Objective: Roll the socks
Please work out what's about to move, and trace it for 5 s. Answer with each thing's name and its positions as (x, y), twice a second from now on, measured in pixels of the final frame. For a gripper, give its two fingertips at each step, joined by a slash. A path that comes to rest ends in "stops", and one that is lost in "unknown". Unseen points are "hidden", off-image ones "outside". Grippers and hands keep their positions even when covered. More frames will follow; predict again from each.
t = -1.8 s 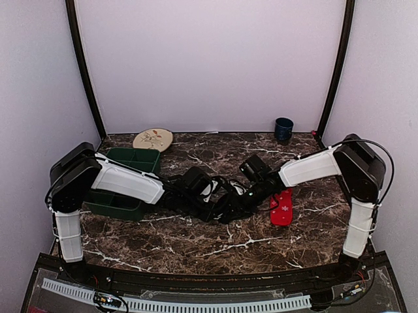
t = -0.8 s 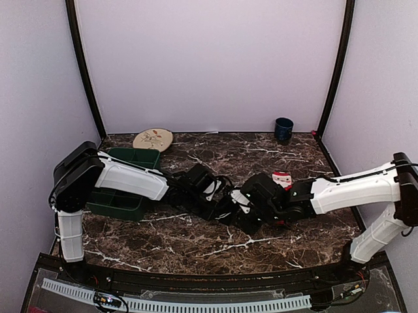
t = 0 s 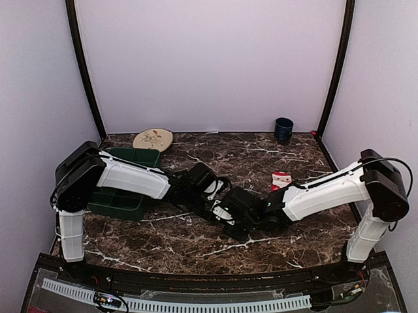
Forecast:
robot's left gripper: (215, 214)/(220, 217) (216, 214)/(220, 217) (214, 213)/(219, 215) (211, 210)/(219, 213) (206, 208)/(217, 212) (200, 209)/(212, 213) (191, 210)/(205, 214) (188, 212)/(201, 216) (194, 207)/(206, 213) (197, 205)/(210, 211) (200, 207)/(212, 214)
robot's right gripper: (225, 231)/(233, 214) (224, 227)/(231, 212) (222, 223)/(227, 215) (222, 221)/(224, 218) (222, 220)/(223, 219) (223, 220)/(224, 219) (223, 222)/(224, 221) (223, 217)/(223, 216) (219, 216)/(220, 216) (220, 224)/(221, 224) (220, 225)/(220, 225)

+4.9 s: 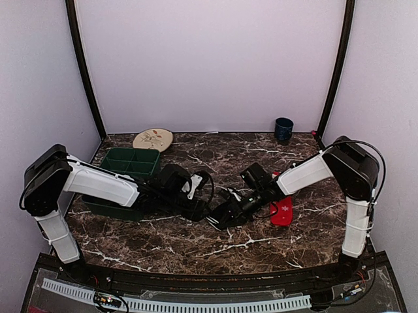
robot's left gripper: (200, 207)/(211, 213) (203, 212)/(214, 220) (206, 210)/(217, 217) (204, 212)/(214, 219) (208, 209)/(218, 216) (208, 209)/(215, 214) (209, 209)/(216, 214) (209, 209)/(216, 213) (210, 208)/(217, 213) (212, 208)/(219, 212) (213, 207)/(220, 211)
robot's right gripper: (220, 226)/(220, 226) (221, 223)/(221, 223) (222, 224)/(222, 224) (222, 223)/(222, 223) (222, 222)/(223, 223) (223, 220)/(226, 221) (223, 216)/(229, 217) (221, 215)/(230, 215) (227, 216)/(238, 215) (239, 220)/(250, 213) (237, 220)/(245, 212)

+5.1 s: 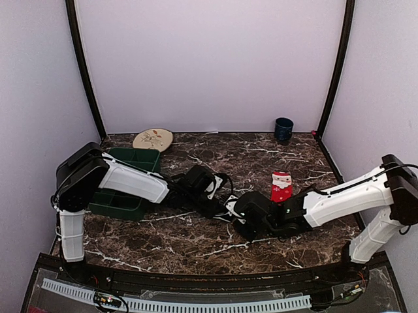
black sock with white stripes: (224, 208) (226, 208) (227, 208) (228, 208) (228, 208) (227, 207) (226, 208) (224, 211) (221, 216) (216, 218) (215, 218)
robot's left gripper: (215, 207)/(222, 211) (217, 207)/(223, 211) (217, 207)/(223, 211) (217, 207)/(223, 210) (218, 207)/(224, 210) (217, 207)/(223, 210) (211, 202)/(220, 205) (199, 202)/(209, 204) (187, 208)/(197, 210) (182, 216)/(191, 219) (186, 220)/(194, 226)
robot's right gripper: (234, 223)/(241, 214) (229, 233)/(235, 220) (226, 228)/(232, 214) (228, 223)/(235, 209) (226, 226)/(231, 213) (229, 219)/(231, 215) (229, 220)/(230, 217) (227, 219)/(228, 216) (219, 225)/(220, 222) (214, 229)/(216, 227) (214, 227)/(216, 226)

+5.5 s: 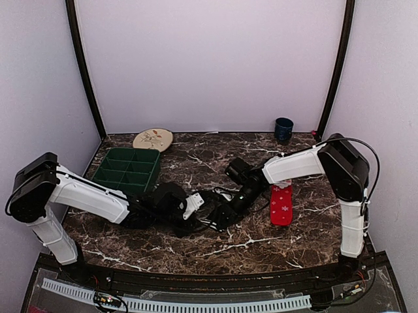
black sock with white stripes: (216, 218) (219, 221) (225, 225) (227, 227) (229, 227) (230, 227) (232, 227) (233, 228) (232, 229) (230, 231) (228, 232)
robot's left gripper: (195, 214)/(201, 224) (205, 216)/(208, 228) (211, 227)/(212, 239) (212, 231)/(211, 242) (214, 231)/(214, 239) (219, 234)/(219, 239) (224, 238)/(223, 242) (226, 240)/(225, 243) (226, 242)/(226, 244) stops
robot's right gripper: (218, 228)/(219, 228) (217, 229)/(219, 229) (222, 238)/(224, 238) (222, 240)/(223, 241) (222, 240)/(224, 241) (223, 240)/(225, 241) (228, 235)/(234, 237) (233, 231)/(239, 232) (238, 227)/(246, 227) (248, 218)/(257, 216) (256, 216)/(266, 211)

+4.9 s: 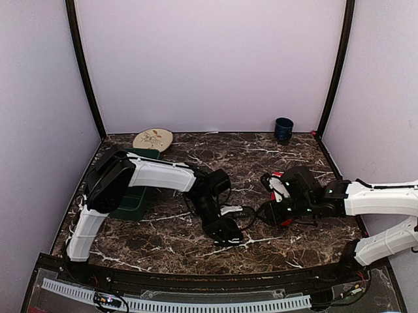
robot's left gripper: (224, 244)/(224, 245) (222, 242)/(223, 242) (222, 242)/(223, 243) (222, 242)/(222, 243) (221, 242)/(222, 242) (221, 242)/(222, 242) (221, 242)/(222, 242) (220, 241)/(221, 241) (220, 240)/(221, 241) (218, 237)/(220, 238) (209, 228)/(213, 229)
robot's right gripper: (256, 215)/(266, 211) (246, 235)/(256, 226) (233, 247)/(241, 231) (232, 250)/(237, 232) (232, 246)/(237, 229) (230, 244)/(234, 226) (225, 244)/(228, 227) (226, 243)/(229, 229) (228, 241)/(229, 237) (227, 238)/(227, 236) (223, 237)/(224, 235)

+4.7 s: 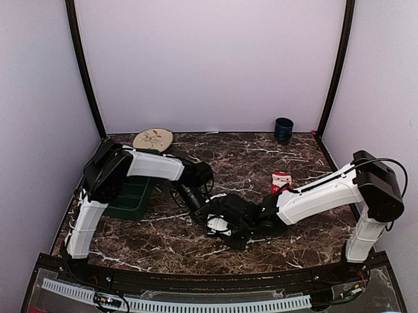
black sock with white stripes: (223, 228) (222, 227) (222, 227) (221, 227) (223, 227) (225, 228) (227, 230) (228, 230) (230, 231) stops
robot's left gripper: (213, 232)/(216, 233) (208, 225)/(212, 227) (201, 214)/(206, 216) (188, 214)/(193, 218) (198, 214)/(203, 223) (210, 220)/(211, 232) (216, 227)/(215, 238) (219, 227)/(219, 238) (218, 230)/(217, 240) (221, 234)/(220, 240) (222, 237)/(221, 242)

